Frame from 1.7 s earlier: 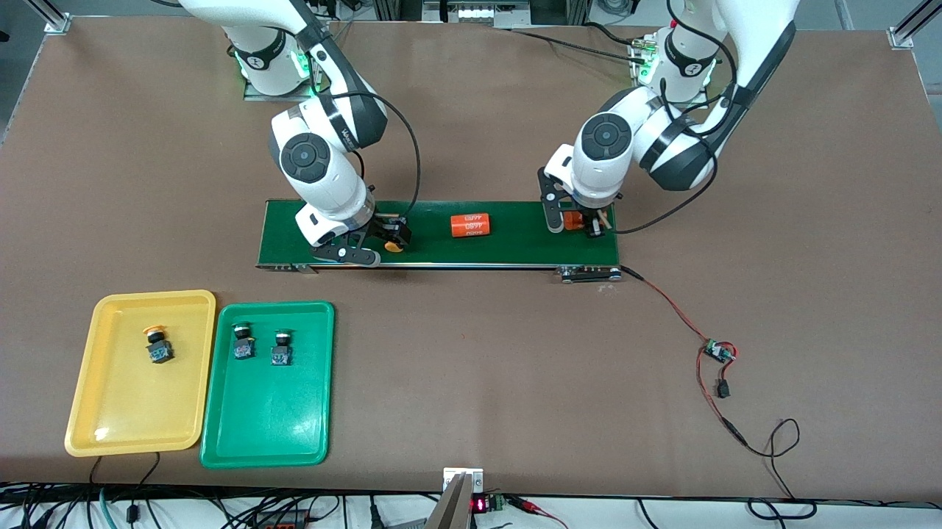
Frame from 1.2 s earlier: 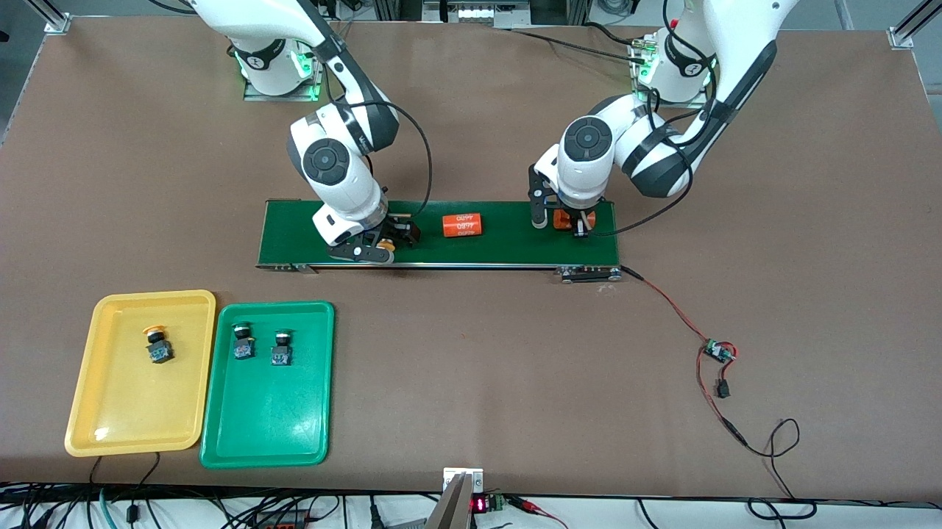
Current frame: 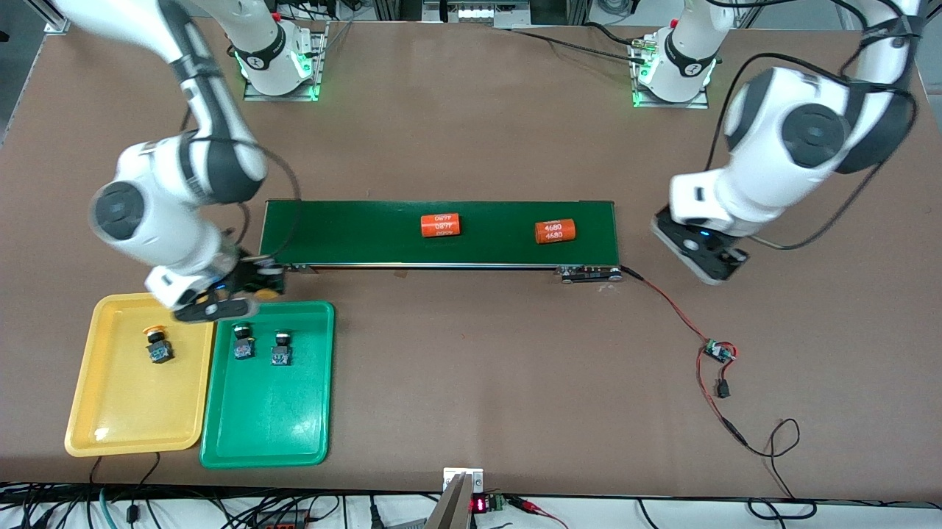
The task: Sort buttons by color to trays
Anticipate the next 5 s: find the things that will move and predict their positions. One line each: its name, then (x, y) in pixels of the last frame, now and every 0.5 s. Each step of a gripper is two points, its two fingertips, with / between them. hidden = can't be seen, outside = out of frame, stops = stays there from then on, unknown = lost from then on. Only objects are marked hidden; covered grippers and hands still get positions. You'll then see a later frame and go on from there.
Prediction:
yellow-capped push button: (268, 281) (218, 306) (187, 327) (180, 342) stops
orange cylinder: (440, 225) (432, 225) (423, 225) (414, 225) (406, 225) (398, 225) (389, 225) (381, 225) (372, 225) (363, 225) (354, 225)
orange cylinder: (555, 231) (546, 229) (538, 228) (529, 228) (521, 228) (512, 228) (503, 228) (494, 228) (485, 228) (476, 228) (468, 228)
robot's left gripper: (662, 236)/(699, 271) (743, 231)/(792, 241) (791, 223)/(844, 220) (813, 214)/(869, 207) (825, 210)/(885, 207) (822, 205)/(882, 203) (813, 191)/(873, 190) stops
robot's right gripper: (263, 292)/(281, 290) (208, 322)/(225, 317) (181, 343)/(198, 337) (174, 347)/(198, 339) (161, 352)/(201, 338) (172, 335)/(216, 326) (156, 276)/(206, 267) (141, 225)/(195, 221) (142, 205)/(195, 202) (146, 192)/(198, 189) (146, 192)/(198, 189)

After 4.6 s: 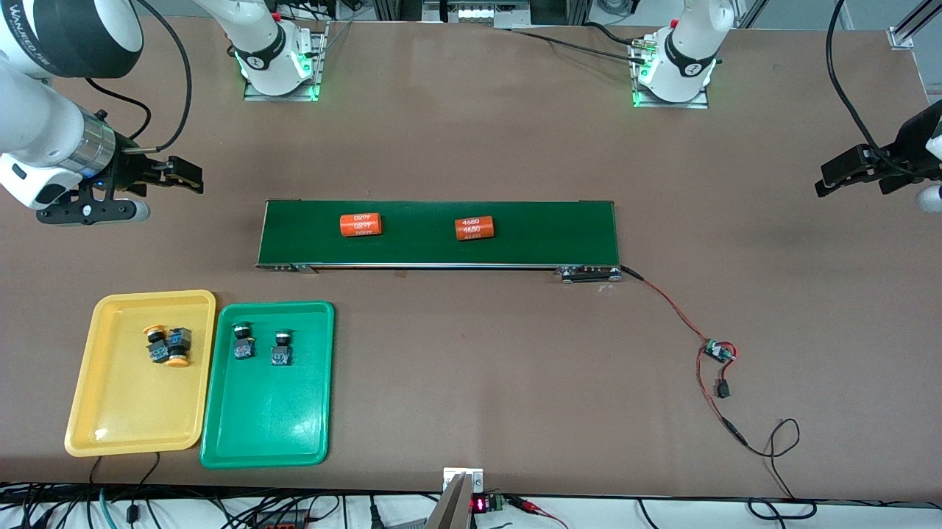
orange cylinder: (361, 225) (352, 225) (343, 225) (333, 225) (324, 223) (315, 223) (306, 223) (297, 223) (288, 223) (280, 223) (271, 223)
orange cylinder: (474, 228) (465, 228) (456, 228) (446, 228) (438, 228) (428, 228) (420, 228) (411, 228) (402, 228) (393, 228) (384, 228)
robot's right gripper: (146, 192)/(198, 189) (145, 192)/(197, 190) (128, 194)/(181, 192) (118, 188)/(173, 187) (113, 199)/(168, 198) stops

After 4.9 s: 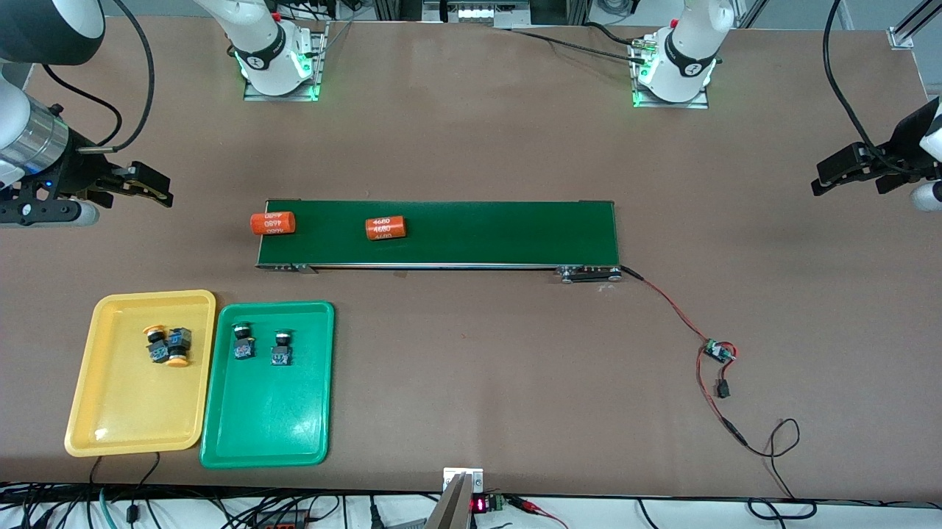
orange cylinder: (272, 223) (263, 222) (241, 233) (218, 244) stops
orange cylinder: (386, 228) (377, 228) (369, 228) (361, 228) (352, 228) (343, 228) (334, 228) (326, 228) (317, 227) (308, 226) (300, 226)

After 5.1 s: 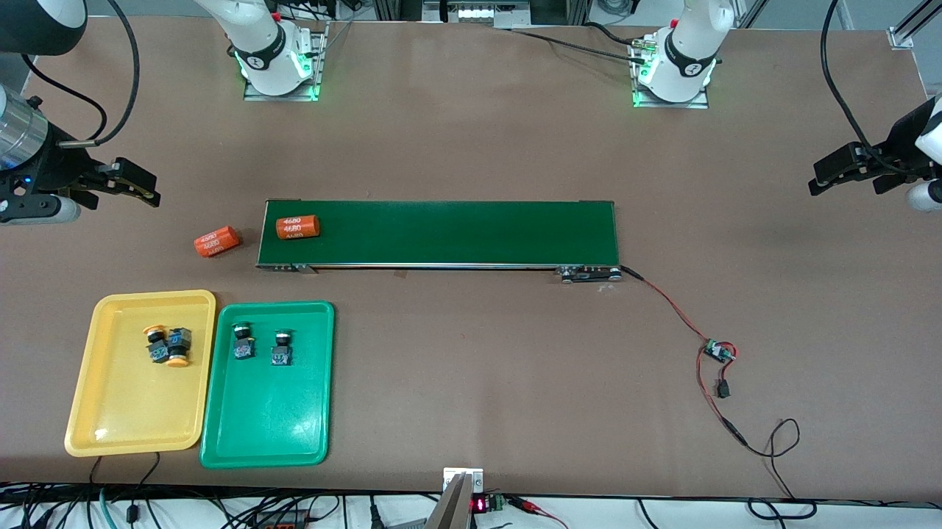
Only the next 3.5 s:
orange cylinder: (297, 226) (289, 227) (281, 227) (272, 228) (263, 230) (252, 232) (237, 248) (222, 263)

